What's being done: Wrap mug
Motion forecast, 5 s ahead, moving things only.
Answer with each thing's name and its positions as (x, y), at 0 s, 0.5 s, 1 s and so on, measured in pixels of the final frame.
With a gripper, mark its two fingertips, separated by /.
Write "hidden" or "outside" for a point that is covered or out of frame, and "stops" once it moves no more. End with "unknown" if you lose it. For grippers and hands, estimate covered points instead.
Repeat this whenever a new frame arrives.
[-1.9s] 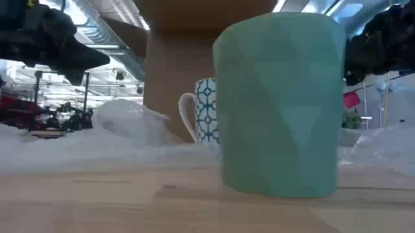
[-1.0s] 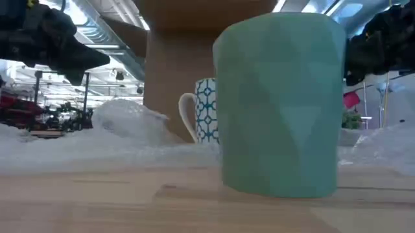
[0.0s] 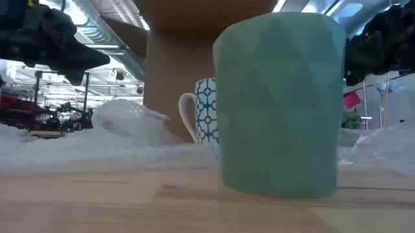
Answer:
bubble wrap sheet: (366, 148) (366, 148) (366, 148) (366, 148) (366, 148) (366, 148) (367, 148) (368, 148) (371, 148) (372, 122) (372, 102)
right gripper: (321, 65)/(350, 84) (321, 65)/(350, 84) (320, 63)/(349, 82) (316, 53)/(340, 71) (312, 44)/(332, 60) (340, 89)/(344, 94) (369, 130)/(355, 127) (383, 141)/(366, 137) (393, 145)/(386, 143) (376, 86)/(372, 83) (394, 30)/(390, 28)

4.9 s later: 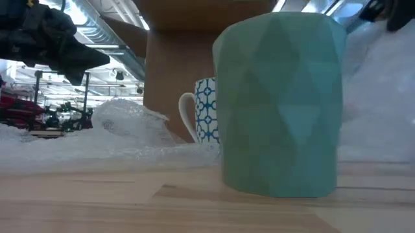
bubble wrap sheet: (372, 96) (372, 126) (369, 133) (366, 140) (363, 146) (363, 146) (363, 147) (363, 147) (363, 142) (361, 129) (359, 123)
right gripper: (394, 30)/(390, 28) outside outside outside outside (388, 134)/(385, 131) (386, 139)/(383, 136) (384, 144)/(381, 142) (381, 137)/(377, 135) (375, 112)/(372, 111) (363, 94)/(359, 92)

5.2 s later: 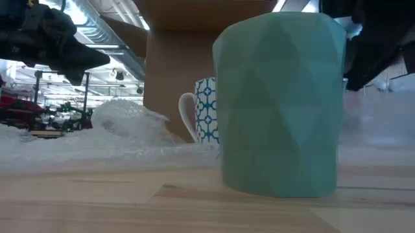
cardboard box: (206, 69) (206, 69) (206, 69) (206, 69) (213, 69) (220, 70) (224, 69) (220, 69) (215, 69) stops
bubble wrap sheet: (357, 126) (359, 142) stops
left gripper: (109, 60)/(77, 84) (109, 60)/(77, 84) (111, 50)/(78, 82) (112, 19)/(84, 61) (127, 12)/(123, 15) (174, 6)/(170, 8) (188, 48)/(182, 45) (176, 61)/(170, 57) outside (190, 17)/(185, 16) (189, 18)/(184, 16)
right gripper: (353, 90)/(349, 88) outside outside outside outside outside outside outside outside (375, 127)/(368, 122) (371, 134)/(365, 130)

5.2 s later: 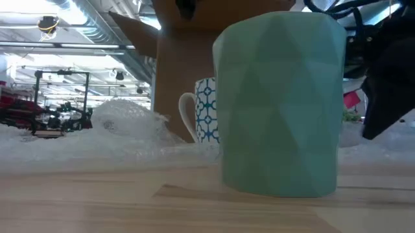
white and teal patterned mug: (211, 112) (211, 112) (211, 112) (211, 112) (211, 112) (211, 112) (211, 112) (211, 112) (211, 112) (209, 114) (203, 118)
bubble wrap sheet: (360, 144) (353, 123) (347, 106) (346, 101) (344, 96) (349, 109) (356, 119) (357, 121) (357, 116) (354, 113) (349, 115)
left gripper: (189, 18)/(184, 17) (217, 24)/(192, 26) (239, 33)/(199, 33) (238, 52)/(200, 39) (243, 69)/(208, 61) (243, 71)/(204, 54) (243, 71)/(205, 55) (243, 72)/(205, 56) (241, 78)/(197, 67) (231, 91)/(171, 86) (223, 95)/(154, 87)
right gripper: (369, 138)/(364, 135) (352, 99)/(348, 95) (338, 65)/(334, 62) (336, 55)/(332, 52) (335, 47)/(331, 45) (362, 67)/(358, 64) (390, 94)/(386, 91) (393, 96)/(389, 87) (414, 97)/(412, 81) outside outside

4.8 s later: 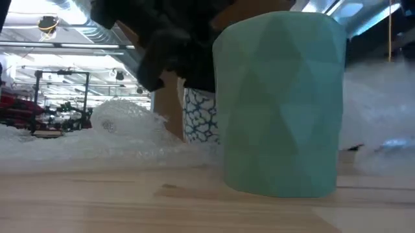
white and teal patterned mug: (206, 116) (199, 122) (194, 125) (192, 124) (191, 124) (193, 125) (197, 125) stops
bubble wrap sheet: (351, 115) (345, 116) (338, 116) (330, 113) (323, 111) (321, 110) (321, 110) (321, 109) (321, 108) (320, 109) (319, 111)
left gripper: (222, 97)/(152, 89) (226, 92)/(155, 84) (227, 87)/(159, 77) (217, 78)/(176, 70) (200, 77)/(194, 76) (188, 89)/(183, 89) (171, 82)/(166, 82) (149, 59)/(143, 60) (126, 36)/(121, 38) outside outside
right gripper: outside outside (405, 93)/(400, 88) (409, 107)/(401, 105) (399, 113)/(385, 117) (402, 111)/(386, 116) (397, 104)/(378, 110) (361, 98)/(344, 98) (324, 92)/(309, 86) outside outside

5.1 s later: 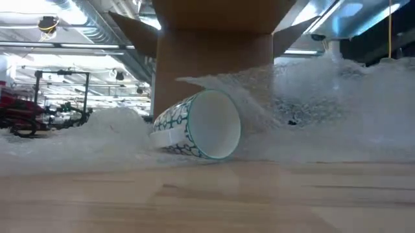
green faceted mug: hidden hidden hidden hidden (381, 89) (409, 82) (402, 107) (398, 114) (406, 118) (410, 117) (410, 117)
bubble wrap sheet: (319, 111) (318, 121) (318, 131) (322, 142) (328, 153) (334, 159) (339, 161) (343, 164) (346, 168) stops
left gripper: outside outside (258, 74)/(207, 57) (233, 57)/(199, 46) (202, 36)/(187, 33) (188, 28)/(182, 27) (190, 27)/(183, 27) (196, 23)/(190, 23) (203, 20)/(198, 21) (208, 23)/(202, 24) (211, 24)/(206, 25)
right gripper: outside outside outside outside (373, 82)/(379, 76) outside (400, 96)/(403, 87) (407, 90)/(407, 83) (414, 83)/(410, 78) outside outside

